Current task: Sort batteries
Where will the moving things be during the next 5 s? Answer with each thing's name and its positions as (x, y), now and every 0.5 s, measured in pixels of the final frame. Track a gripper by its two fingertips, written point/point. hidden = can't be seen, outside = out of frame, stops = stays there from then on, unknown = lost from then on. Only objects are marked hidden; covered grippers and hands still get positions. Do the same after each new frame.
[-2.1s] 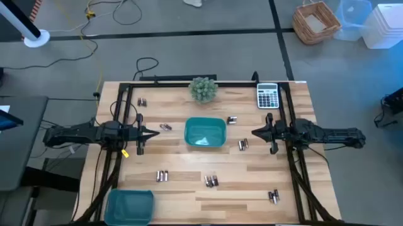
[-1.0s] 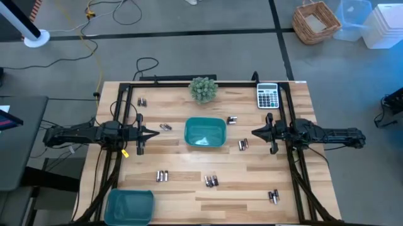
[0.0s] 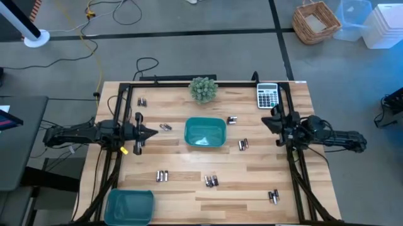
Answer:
small dark battery: (246, 143) (246, 143) (246, 143) (246, 143) (246, 143) (246, 143) (246, 143) (246, 143) (247, 143) (247, 138) (237, 132)
robot's left gripper: (158, 132)/(158, 133) (157, 129)/(157, 129) (159, 127)/(159, 128) (164, 125)/(164, 129) (164, 122)/(165, 126) stops
robot's right gripper: (262, 119)/(261, 118) (257, 103)/(257, 102) (244, 112)/(244, 110) (234, 124)/(235, 119) (245, 131)/(248, 126) (248, 138)/(252, 133) (244, 143)/(249, 138) (245, 143)/(249, 139) (247, 140)/(248, 140) (246, 137)/(247, 137) (237, 130)/(238, 129)

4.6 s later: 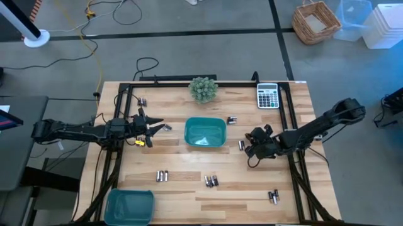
small dark battery: (247, 137) (235, 131) (222, 128) (212, 128) (204, 128) (199, 127) stops
robot's right gripper: (246, 136)/(246, 135) (234, 130)/(234, 129) (216, 130)/(216, 129) (211, 129)/(213, 123) (211, 130)/(213, 122) (213, 131)/(215, 123) (218, 135)/(219, 128) (225, 135)/(227, 127) stops

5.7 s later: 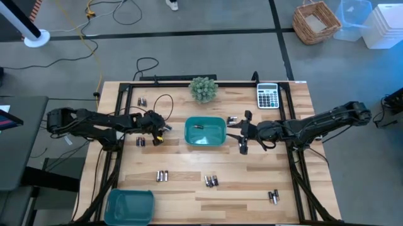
silver battery: (164, 127) (166, 128) (173, 139) (183, 163) (186, 183) (183, 198) (181, 209) hidden hidden hidden hidden
small dark battery: (168, 127) (170, 125) (172, 122) (174, 118) (178, 114) (180, 111) (183, 108) (185, 105) (188, 102) (190, 99) (192, 97)
robot's left gripper: (163, 126)/(165, 131) (163, 130)/(164, 133) (164, 132)/(164, 133) (164, 132)/(164, 133) (174, 144)/(174, 151) (181, 181)/(179, 190) (185, 205)/(182, 215) (184, 208)/(182, 219) (181, 208)/(180, 215) (181, 208)/(181, 211) (181, 208)/(181, 210)
robot's right gripper: (226, 134)/(227, 127) (226, 134)/(227, 127) (226, 134)/(227, 127) (226, 134)/(227, 127) (226, 134)/(227, 127) (226, 134)/(227, 127) (227, 144)/(228, 137) (230, 155)/(230, 147) stops

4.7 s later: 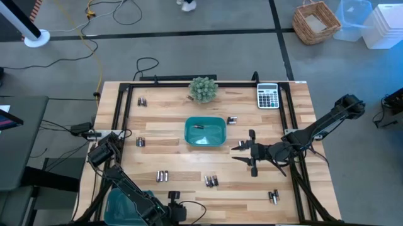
robot's left gripper: (181, 208)/(181, 210) (182, 208)/(181, 210) (183, 207)/(182, 209) (185, 203)/(185, 205) (190, 196)/(189, 198) (194, 189)/(193, 191) (197, 179)/(196, 181) (200, 171)/(199, 174) (195, 164)/(195, 166) (172, 176)/(171, 179) (148, 192)/(148, 194)
robot's right gripper: (232, 157)/(232, 149) (232, 157)/(232, 149) (232, 157)/(232, 149) (232, 157)/(232, 149) (232, 157)/(232, 149) (232, 157)/(232, 149) (232, 157)/(232, 149) (232, 157)/(232, 149) (232, 157)/(232, 149) (230, 149)/(230, 142) (227, 138)/(228, 131)

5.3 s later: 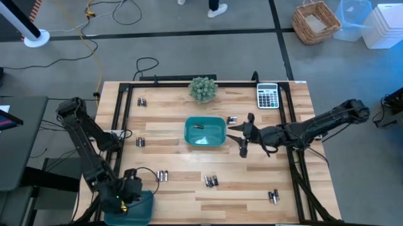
robot's left gripper: (139, 198)/(138, 200) (133, 195)/(133, 198) (136, 190)/(136, 197) (154, 172)/(154, 178) (168, 152)/(169, 158) (177, 136)/(179, 142) (182, 133)/(185, 139) stops
robot's right gripper: (226, 135)/(228, 127) (226, 133)/(228, 126) (226, 131)/(229, 124) (226, 127)/(229, 120) (227, 127)/(230, 120) (230, 137)/(232, 129) (237, 148)/(239, 140) (240, 145)/(244, 138) stops

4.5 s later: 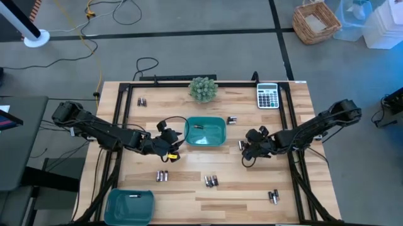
black battery: (243, 145) (243, 145) (243, 145) (243, 145) (243, 145) (244, 145) (244, 144) (241, 143) (232, 144) (224, 147) (219, 157)
robot's right gripper: (241, 143)/(246, 138) (241, 143)/(246, 138) (241, 144)/(246, 138) (241, 145)/(246, 139) (242, 145)/(246, 141) (243, 144)/(244, 143) (243, 144)/(244, 142) (240, 143)/(241, 142) (231, 144)/(232, 143) (223, 147)/(223, 146) (218, 160)/(217, 158)

